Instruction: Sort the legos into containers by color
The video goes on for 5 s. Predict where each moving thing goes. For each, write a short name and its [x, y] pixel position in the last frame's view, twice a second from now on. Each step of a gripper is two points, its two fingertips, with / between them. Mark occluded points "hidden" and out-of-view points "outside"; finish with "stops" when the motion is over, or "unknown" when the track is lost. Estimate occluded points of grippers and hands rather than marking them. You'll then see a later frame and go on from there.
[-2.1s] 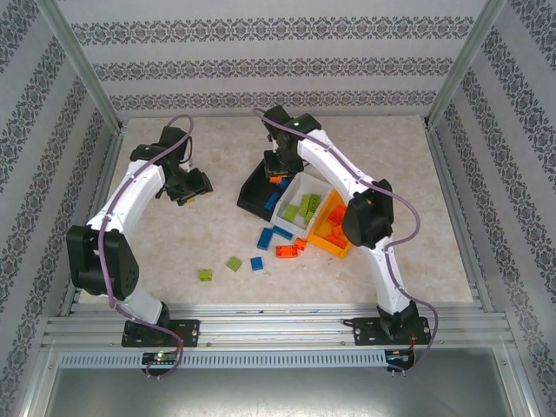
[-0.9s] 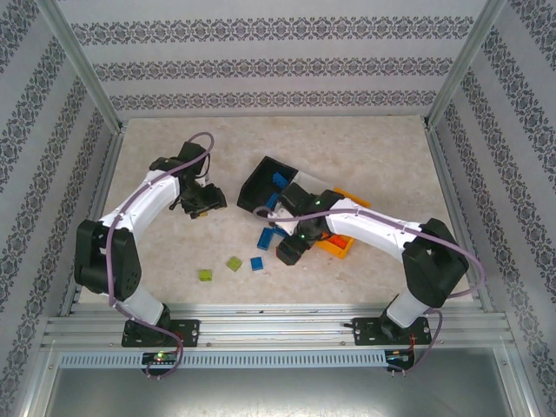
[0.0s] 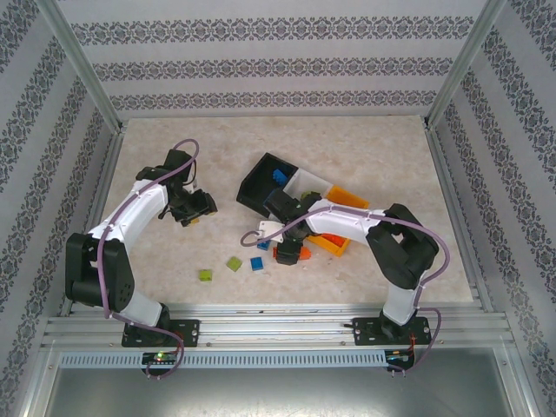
long orange-red lego: [284, 253] [284, 254] [328, 220] hidden hidden hidden [330, 225] [333, 224] hidden hidden hidden
small orange-red lego: [304, 253] [304, 253] [304, 253] [304, 253] hidden hidden hidden [346, 215] stops
wide blue lego: [265, 238] hidden [265, 238] [265, 238] [265, 238] [265, 238] [265, 238] [265, 238] [266, 224] [267, 206] [268, 188]
robot's left gripper: [198, 219]/[212, 213] [197, 222]/[210, 215] [197, 221]/[210, 214] [196, 222]/[210, 215] [196, 223]/[209, 216] [193, 223]/[207, 216] [205, 228]/[222, 224] [243, 237]/[263, 238] [257, 239]/[267, 241] [253, 204]/[259, 204] [265, 173]/[275, 174]
robot's right gripper: [284, 258]/[287, 238] [283, 260]/[284, 253] [311, 216]/[314, 211] [309, 239]/[324, 224] [300, 257]/[318, 250] [302, 252]/[308, 250] [332, 219]/[342, 217] [325, 211]/[345, 206] [320, 209]/[341, 204] [305, 239]/[323, 231] [277, 247]/[294, 233]

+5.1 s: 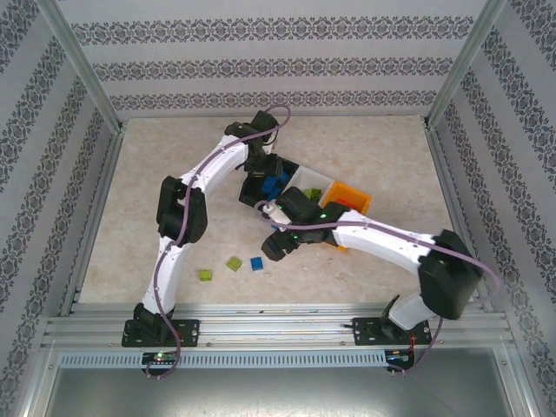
small square blue lego: [256, 263] hidden hidden hidden hidden [279, 182] hidden hidden hidden hidden [279, 182]
small green lego: [234, 263] [234, 263] [234, 263] [234, 263] [234, 263] [234, 263] [254, 241] [275, 219] [292, 208] [303, 214] hidden
robot's left gripper: [262, 174]/[274, 175] [205, 190]/[224, 189] [189, 233]/[208, 232] [210, 252]/[230, 253] [228, 257]/[246, 259] [229, 262]/[245, 264] [231, 264]/[239, 265] [257, 227]/[263, 228] [288, 196]/[302, 195] [270, 195]/[291, 196] [196, 224]/[217, 215]
robot's right gripper: [268, 249]/[286, 233] [250, 272]/[264, 254] [257, 265]/[265, 256] [262, 179]/[273, 174] [268, 181]/[290, 172] [287, 201]/[309, 193] [287, 206]/[310, 198] [315, 203]/[339, 199] [321, 200]/[346, 198] [310, 208]/[335, 205] [260, 239]/[279, 227]

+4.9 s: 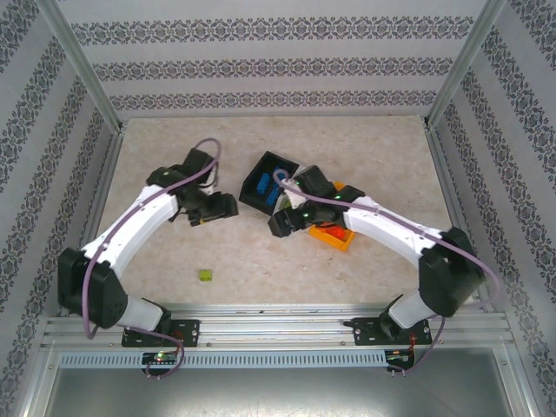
black bin: [268, 182] [268, 182] [268, 182] [268, 182] [268, 182] [275, 176] [284, 167] [291, 160] stops
white bin: [303, 197] [303, 197] [303, 197] [303, 197] [303, 197] [307, 192] [313, 186] [317, 181] stops
orange bin: [340, 215] [340, 215] [340, 215] [340, 215] [340, 215] [342, 213] [344, 209] stops
long orange-red lego: [334, 222] hidden hidden hidden hidden hidden hidden [343, 211] stops
small orange-red lego: hidden [347, 213] [347, 213] [347, 213] hidden hidden hidden [355, 200] stops
wide blue lego: [263, 183] [263, 183] [263, 183] [263, 183] hidden hidden hidden [286, 160] stops
long blue lego: hidden hidden [281, 228] [281, 228] [281, 228] [281, 228] [281, 228] [281, 228] [281, 228] [279, 222] [275, 189]
small square blue lego: [279, 182] [279, 182] [279, 182] [279, 182] [279, 182] [286, 176] [294, 167] [301, 160] stops
small green lego: hidden [303, 214] [303, 214] [303, 214] hidden hidden hidden [312, 195] stops
small green lego: [205, 275] [205, 275] [205, 275] hidden hidden hidden hidden [320, 185] stops
robot's left gripper: [211, 219]/[233, 214] [173, 231]/[192, 216] [170, 234]/[188, 218] [171, 235]/[190, 219] [171, 230]/[190, 215] [226, 231]/[247, 226] [255, 221]/[276, 219] [270, 223]/[293, 224] [272, 226]/[294, 231] [273, 226]/[289, 232] [264, 180]/[280, 179]
robot's right gripper: [273, 227]/[293, 218] [228, 276]/[239, 255] [210, 289]/[214, 265] [204, 280]/[205, 271] [226, 250]/[228, 246] [294, 189]/[297, 187] [306, 177]/[310, 176] [312, 179]/[329, 176] [311, 174]/[330, 172] [311, 170]/[331, 169] [320, 172]/[345, 174]

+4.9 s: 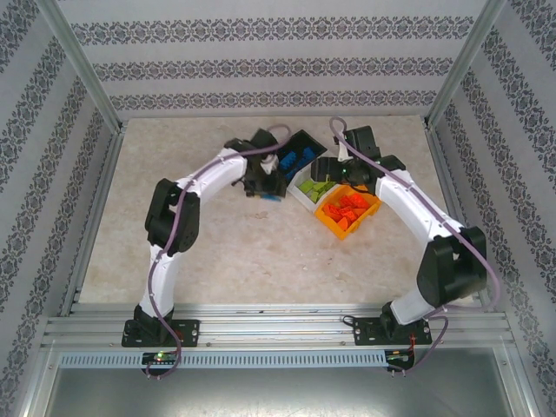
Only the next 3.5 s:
long blue lego: [270, 196] [292, 160] stops
robot's left gripper: [263, 197]/[280, 197] [281, 154]/[300, 150] [276, 154]/[299, 150] [185, 185]/[213, 173] [151, 200]/[182, 195] [159, 200]/[189, 197] [158, 195]/[188, 193] [158, 195]/[188, 192]
robot's right gripper: [316, 171]/[341, 173] [331, 179]/[357, 184] [350, 187]/[376, 193] [361, 199]/[386, 201] [354, 190]/[382, 188] stops

